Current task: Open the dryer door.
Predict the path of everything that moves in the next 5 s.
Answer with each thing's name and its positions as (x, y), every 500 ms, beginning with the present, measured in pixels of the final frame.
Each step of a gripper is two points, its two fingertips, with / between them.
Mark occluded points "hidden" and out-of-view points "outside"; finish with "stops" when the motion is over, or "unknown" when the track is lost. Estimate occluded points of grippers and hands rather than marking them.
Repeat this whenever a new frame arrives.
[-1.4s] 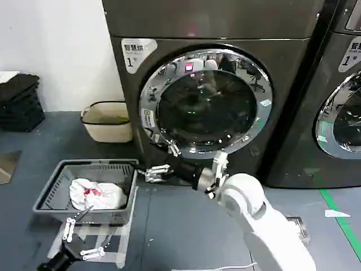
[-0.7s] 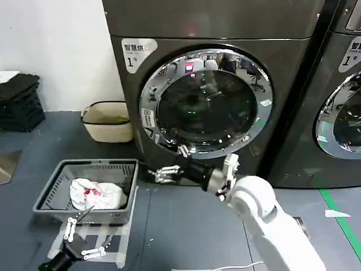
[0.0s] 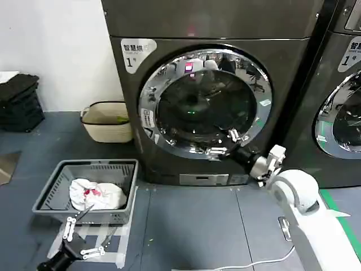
right gripper: (214, 126)/(193, 146) (208, 123)/(187, 141) (201, 121)/(180, 137) (195, 118)/(174, 132) (182, 117)/(162, 131) (171, 117)/(151, 129) (165, 117)/(144, 128) (162, 116)/(141, 128) (157, 116)/(138, 129) (153, 115)/(135, 130) (151, 119)/(133, 136)

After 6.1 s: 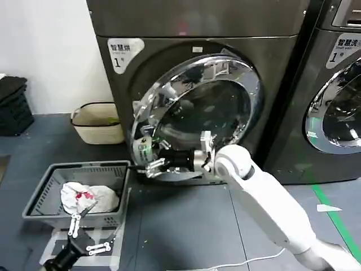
round glass dryer door with chrome rim: (196, 117) (201, 122) (205, 128) (210, 133) (218, 139) (231, 145) (245, 151) (263, 159) (283, 165) (299, 165) (311, 163)
left gripper: (98, 201)/(121, 225) (95, 185)/(119, 208) (101, 165)/(122, 186) (124, 145)/(141, 169) (152, 139)/(166, 172) (176, 141)/(189, 173) (200, 142)/(213, 174) (218, 143)/(230, 174) (236, 145)/(246, 177) (254, 148)/(263, 179) (270, 147)/(278, 178)
right gripper: (144, 143)/(127, 167) (154, 153)/(137, 176) (165, 161)/(149, 188) (172, 172)/(159, 200) (184, 179)/(172, 206) (232, 179)/(214, 201) (280, 179)/(256, 196) (344, 187)/(312, 196) outside outside outside

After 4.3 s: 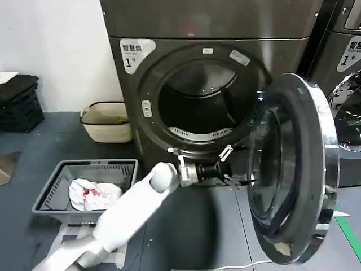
round glass dryer door with chrome rim: (294, 167) (306, 164) (319, 161) (329, 157) (331, 155) (331, 155) (331, 151) (332, 146) (333, 140) stops
left gripper: (248, 148)/(257, 180) (264, 147)/(272, 179) (279, 147)/(287, 177) (285, 147)/(292, 176) (275, 146)/(283, 173) (266, 143)/(274, 168) (265, 140)/(273, 166) (270, 137)/(277, 165) (274, 134)/(280, 164) (294, 143)/(301, 176) (282, 155)/(291, 189)

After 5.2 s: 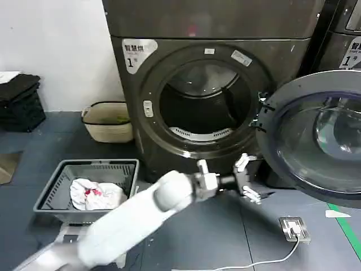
left gripper: (265, 158)/(276, 193) (189, 165)/(206, 190) (130, 167)/(150, 180) (103, 165)/(124, 166) (91, 163)/(112, 152) (103, 162)/(121, 150) (93, 164)/(115, 151) (75, 168)/(97, 152) (63, 170)/(84, 152) (60, 171)/(81, 154) (58, 173)/(78, 156)

